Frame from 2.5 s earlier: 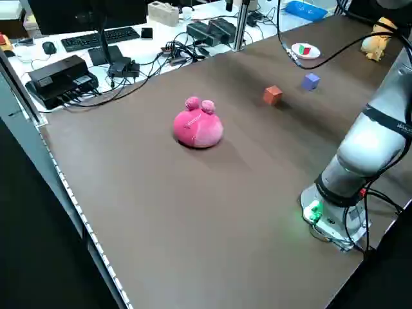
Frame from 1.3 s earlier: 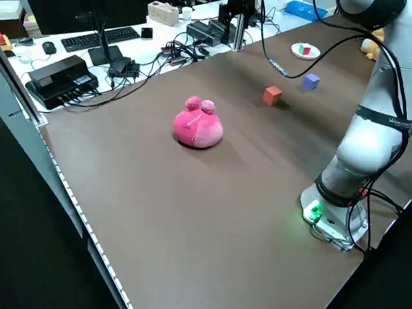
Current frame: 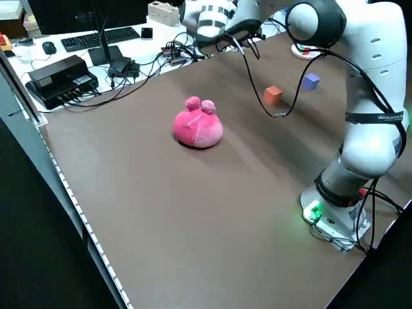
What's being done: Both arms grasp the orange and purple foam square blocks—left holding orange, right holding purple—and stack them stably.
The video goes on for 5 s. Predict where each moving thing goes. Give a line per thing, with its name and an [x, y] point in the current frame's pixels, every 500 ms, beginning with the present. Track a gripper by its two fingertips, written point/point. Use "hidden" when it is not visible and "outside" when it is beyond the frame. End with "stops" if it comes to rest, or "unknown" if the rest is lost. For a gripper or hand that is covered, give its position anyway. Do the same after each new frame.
orange foam block: [272, 95] [272, 95] [272, 95] [272, 95] [272, 95] [273, 95] [273, 95] [275, 92] [278, 88] [284, 83] [293, 78]
purple foam block: [311, 82] [311, 82] [311, 82] [311, 82] [311, 82] [311, 82] [311, 82] [310, 78] [308, 73] [306, 68] [304, 62]
left gripper: [244, 35]/[265, 39] [252, 52]/[270, 58] [260, 69]/[275, 77] [263, 76]/[278, 85] [266, 82]/[280, 90] [267, 86]/[280, 93] [268, 89]/[280, 96] [271, 88]/[282, 95] [274, 84]/[285, 92] [279, 80]/[290, 88] [288, 74]/[299, 83]
right gripper: outside outside [312, 42]/[327, 50] [311, 53]/[326, 61] [310, 65]/[324, 74] [308, 71]/[321, 79] [306, 75]/[318, 84] [304, 73]/[316, 81] [303, 69]/[315, 77] [301, 63]/[313, 71] [299, 58]/[311, 65]

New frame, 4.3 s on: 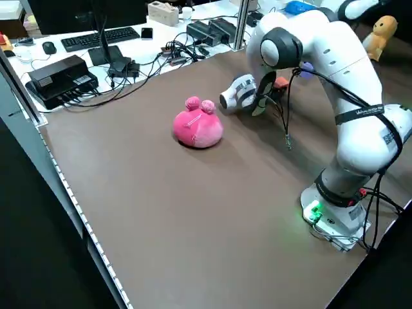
orange foam block: [280, 86] [291, 79] [294, 79] [294, 81] stops
purple foam block: [307, 70] [305, 63] [303, 64] [302, 66] [300, 69] stops
left gripper: [276, 82]/[286, 89] [286, 75]/[297, 84] [288, 75]/[299, 84] [289, 77]/[300, 85] stops
right gripper: [302, 66]/[313, 73] [300, 59]/[311, 66] [298, 59]/[310, 67] [297, 62]/[308, 69] [295, 64]/[307, 72] stops

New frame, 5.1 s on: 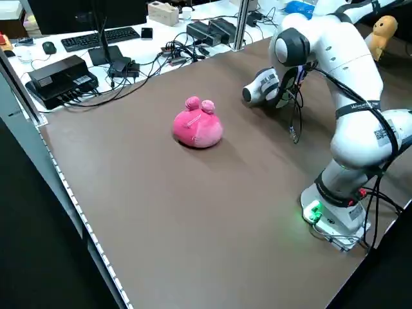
left gripper: [290, 79]/[301, 87] [289, 78]/[301, 88] [287, 77]/[301, 88] [284, 77]/[299, 89] [282, 78]/[296, 89] [279, 78]/[294, 90] [276, 79]/[291, 90] [273, 77]/[288, 88] [271, 75]/[286, 86] [257, 68]/[271, 76] [242, 62]/[255, 66]
right gripper: [294, 67]/[306, 75] [293, 66]/[306, 75] [292, 66]/[307, 76] [293, 65]/[308, 75] [295, 64]/[309, 74] [296, 63]/[311, 72] [298, 61]/[313, 70] [300, 56]/[315, 65] [303, 51]/[318, 61] outside outside

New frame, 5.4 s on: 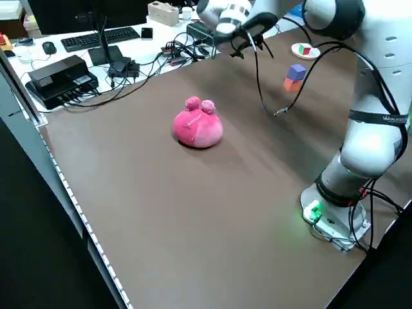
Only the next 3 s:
left gripper: [231, 56]/[243, 58] [224, 48]/[244, 45] [223, 36]/[246, 32] [225, 22]/[248, 19] [225, 12]/[247, 11] [222, 10]/[244, 8] [220, 8]/[243, 6]

